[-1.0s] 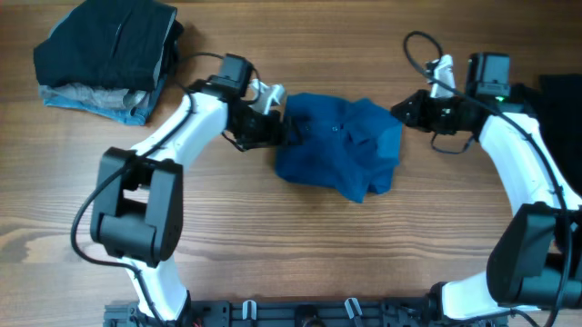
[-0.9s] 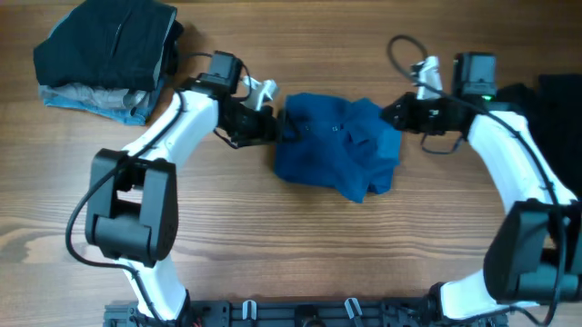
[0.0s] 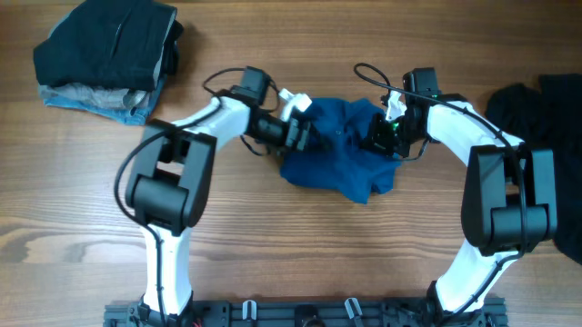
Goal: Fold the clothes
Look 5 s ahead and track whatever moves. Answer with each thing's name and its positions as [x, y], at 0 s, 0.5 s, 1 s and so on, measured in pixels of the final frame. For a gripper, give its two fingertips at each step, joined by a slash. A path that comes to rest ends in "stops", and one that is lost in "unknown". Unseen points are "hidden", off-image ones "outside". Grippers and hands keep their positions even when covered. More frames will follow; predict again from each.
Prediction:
blue polo shirt: [341, 146] [267, 92] [193, 38] [136, 16] [106, 41] stops
robot's left gripper: [312, 152]/[330, 151] [308, 160]/[310, 160] outside [91, 49]/[102, 39] [46, 67]/[80, 46] [91, 88]/[153, 93] [51, 164]/[130, 163] [48, 178]/[129, 176] stops
robot's right gripper: [361, 146]/[361, 147] [378, 138]/[378, 138] [407, 104]/[407, 104] [406, 105]/[407, 106] [424, 89]/[428, 90] [457, 108]/[493, 103] [424, 151]/[467, 147] [422, 155]/[464, 152] [422, 155]/[464, 152] [429, 134]/[475, 126] [409, 181]/[462, 150]

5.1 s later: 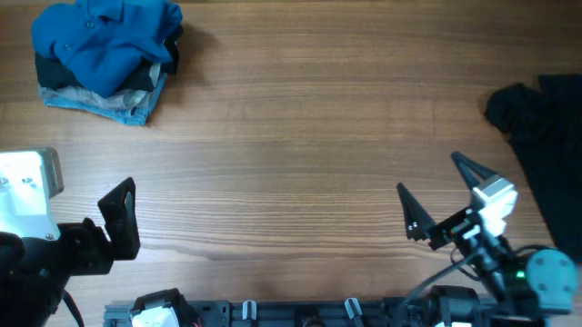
robot's left gripper: [47, 179]/[128, 177] [47, 179]/[128, 177] [47, 180]/[128, 177] [47, 180]/[128, 177] [45, 177]/[128, 176] [63, 166]/[137, 161] [109, 192]/[166, 186] [142, 170]/[189, 171] [159, 172]/[203, 175] stops
robot's right gripper: [402, 185]/[453, 155] [388, 188]/[435, 162] stops

